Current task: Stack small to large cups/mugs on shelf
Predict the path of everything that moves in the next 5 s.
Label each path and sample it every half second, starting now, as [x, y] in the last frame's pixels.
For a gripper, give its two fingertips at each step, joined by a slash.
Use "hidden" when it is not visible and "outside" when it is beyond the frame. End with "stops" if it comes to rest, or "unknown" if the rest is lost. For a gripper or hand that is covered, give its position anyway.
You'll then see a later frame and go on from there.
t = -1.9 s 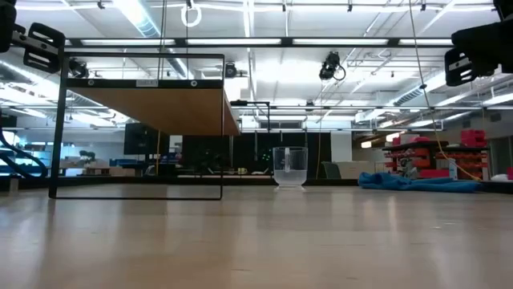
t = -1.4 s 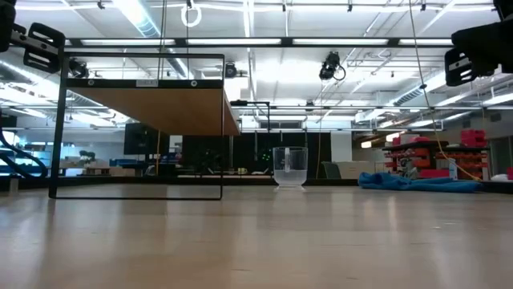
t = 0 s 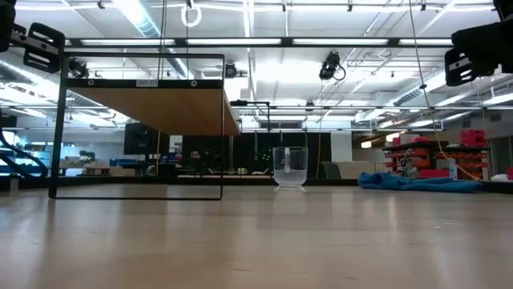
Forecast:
left gripper: [62, 39]/[57, 66] [62, 39]/[57, 66] [67, 21]/[64, 45] [68, 4]/[65, 16] [62, 0]/[59, 3] outside outside outside outside outside outside
right gripper: [452, 37]/[448, 80] [452, 37]/[448, 79] [445, 19]/[449, 78] [449, 3]/[450, 44] [450, 0]/[452, 12] outside outside outside outside outside [325, 80]/[367, 85]

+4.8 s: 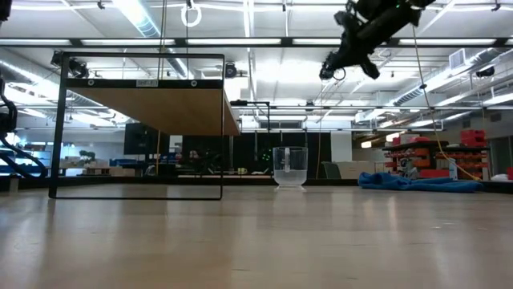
clear glass mug: [290, 168] [290, 168] [290, 168] [290, 168] [290, 168] [290, 164] [290, 154] [289, 144] [321, 52] [346, 7] [233, 36]
right gripper: [329, 70]/[376, 77] [320, 94]/[353, 97] [311, 119]/[331, 118] [302, 143]/[308, 138] [302, 151]/[308, 149] [302, 153]/[307, 152] [300, 145]/[306, 144] [299, 137]/[304, 136] [332, 47]/[337, 47] outside [229, 34]/[238, 34]

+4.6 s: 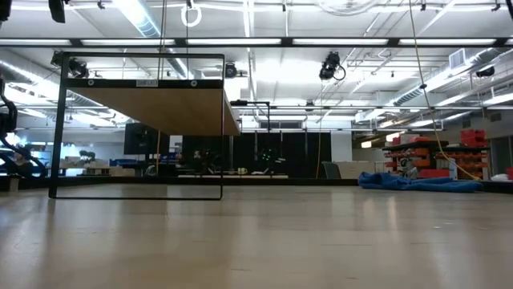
clear glass mug: [350, 0] [204, 45] [188, 122] [192, 132] [200, 137] [177, 126] [154, 117] [153, 129] [159, 144] [158, 156] [158, 156]
left gripper: [60, 22]/[67, 3] [59, 25]/[66, 6] [54, 29]/[63, 10] [52, 31]/[63, 14] stops
right gripper: outside [229, 34]/[238, 34] [199, 108]/[208, 106] [200, 115]/[209, 112] [213, 123]/[223, 121] [206, 117]/[215, 115] [198, 112]/[206, 111] [197, 122]/[205, 122] [198, 128]/[207, 127] [194, 127]/[208, 131] [236, 83]/[248, 91]

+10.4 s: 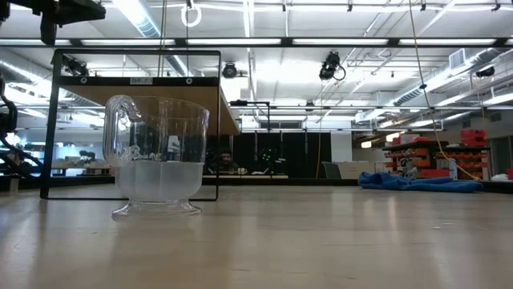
blue-grey plastic cup: hidden hidden [164, 0] [199, 52] [200, 83] [178, 84] [153, 74] [174, 97] [178, 106] [177, 118] [154, 123]
right gripper: outside outside [216, 20]/[228, 22] [244, 52]/[256, 55] [244, 74]/[256, 77] [231, 80]/[243, 83] [217, 77]/[229, 80] [228, 87]/[240, 90] [229, 89]/[241, 92] [228, 89]/[240, 92] [215, 87]/[228, 90]

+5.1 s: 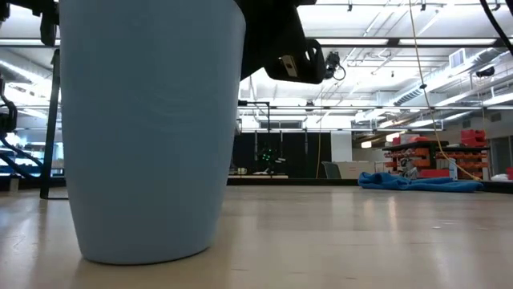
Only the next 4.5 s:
blue-grey plastic cup: [150, 124] [138, 125] [154, 124] stops
left gripper: [49, 46]/[60, 27] [49, 46]/[60, 27] [49, 46]/[60, 27] [52, 45]/[63, 27] [55, 44]/[66, 26] [59, 34]/[70, 17] outside outside outside outside
right gripper: [212, 87]/[225, 90] [192, 71]/[220, 75] [210, 20]/[238, 16] outside outside outside outside outside outside outside

